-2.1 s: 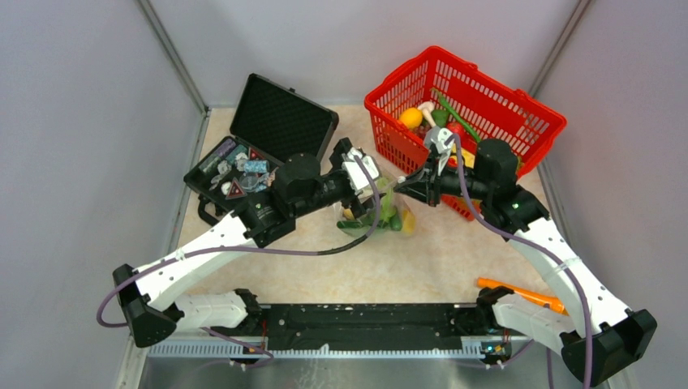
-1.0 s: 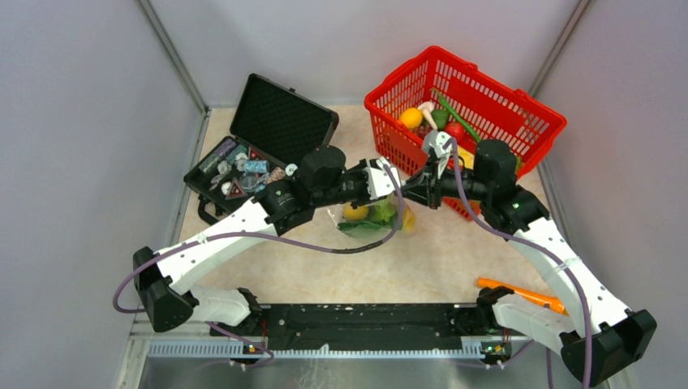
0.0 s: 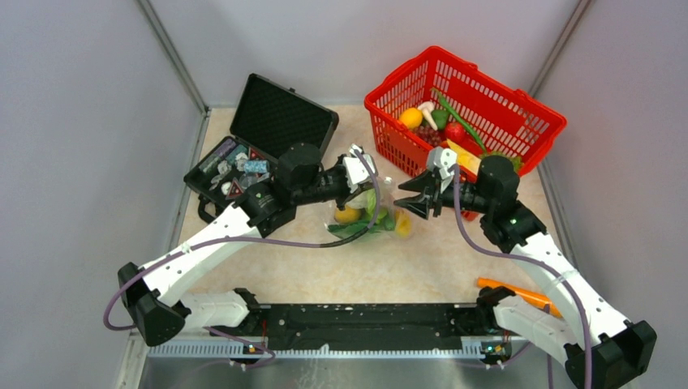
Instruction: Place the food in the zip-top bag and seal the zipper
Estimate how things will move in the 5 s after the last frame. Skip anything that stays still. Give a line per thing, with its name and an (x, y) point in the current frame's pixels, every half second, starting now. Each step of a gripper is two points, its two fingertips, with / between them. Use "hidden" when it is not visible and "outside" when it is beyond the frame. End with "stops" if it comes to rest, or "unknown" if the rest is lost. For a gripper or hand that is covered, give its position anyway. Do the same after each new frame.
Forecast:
robot's left gripper: (375, 185)/(375, 185) (378, 188)/(378, 188) (378, 188)/(378, 188) (378, 188)/(378, 188) (378, 189)/(378, 189) (379, 189)/(379, 189) (377, 172)/(385, 197) (393, 178)/(395, 186) (391, 187)/(391, 188) stops
robot's right gripper: (394, 199)/(398, 186) (382, 187)/(382, 183) (381, 193)/(383, 185) (382, 186)/(383, 181) (382, 185)/(383, 183) (382, 186)/(383, 183) (382, 186)/(382, 186) stops

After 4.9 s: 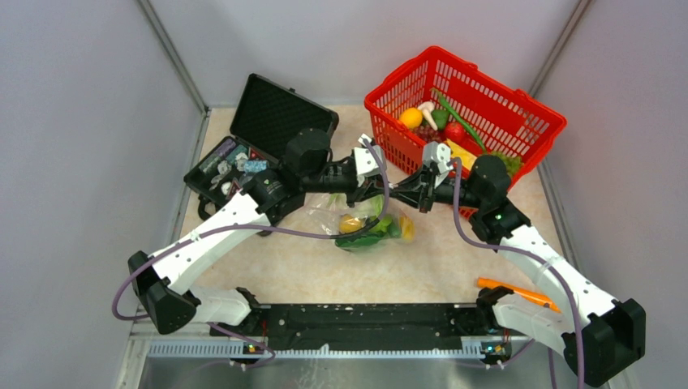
clear zip-top bag of vegetables: (362, 219) (362, 224) (362, 228) (361, 229) (359, 231) (356, 233) (355, 232) (356, 231) (357, 229) stops
robot's left gripper: (391, 187)/(392, 190) (387, 188)/(387, 188) (381, 191)/(381, 191) (384, 194)/(384, 194) (382, 196)/(382, 196) (372, 195)/(372, 195) (372, 196)/(372, 196) (375, 194)/(375, 194) (375, 194)/(375, 194) (370, 191)/(370, 191) (364, 192)/(364, 192)

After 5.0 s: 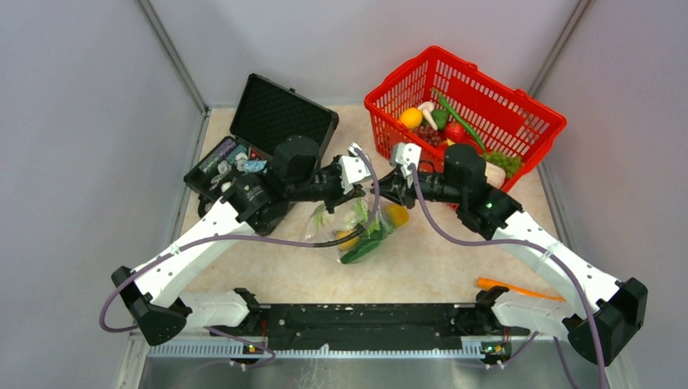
robot's left gripper: (365, 193)/(365, 193) (367, 196)/(367, 196) (365, 193)/(365, 193) (349, 196)/(349, 196) (338, 201)/(338, 201) (347, 198)/(347, 198) (353, 198)/(353, 198) (353, 197)/(353, 197) (339, 199)/(339, 199) (315, 204)/(315, 204) (305, 204)/(305, 204)
robot's right gripper: (370, 190)/(371, 185) (368, 197)/(368, 191) (368, 191)/(369, 191) (371, 187)/(371, 186) (381, 185)/(382, 183) (377, 196)/(380, 167) (371, 208)/(371, 182) (365, 192)/(365, 190) (372, 187)/(372, 186) (379, 183)/(379, 182) (378, 183)/(378, 182)

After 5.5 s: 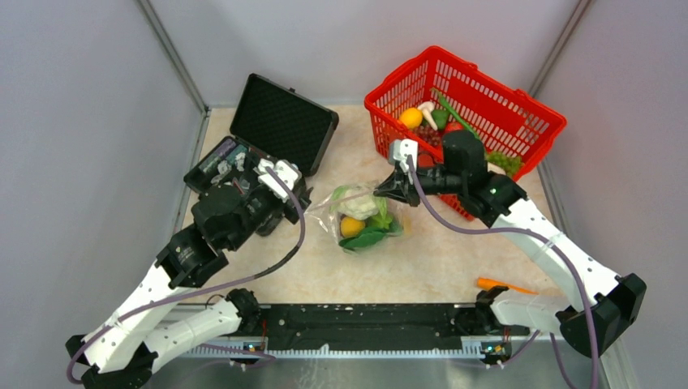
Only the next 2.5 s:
clear zip-top bag of vegetables: (359, 217) (357, 211) (354, 212) (350, 216) (354, 229) (357, 243)
robot's left gripper: (281, 160)/(312, 187) (271, 150)/(307, 168) (250, 145)/(290, 156) (252, 144)/(291, 153) (271, 147)/(307, 156) (247, 155)/(279, 148)
robot's right gripper: (373, 192)/(373, 192) (366, 197)/(366, 196) (353, 142)/(353, 141) (362, 226)/(363, 216) (373, 209)/(380, 193) (410, 169)/(433, 162)

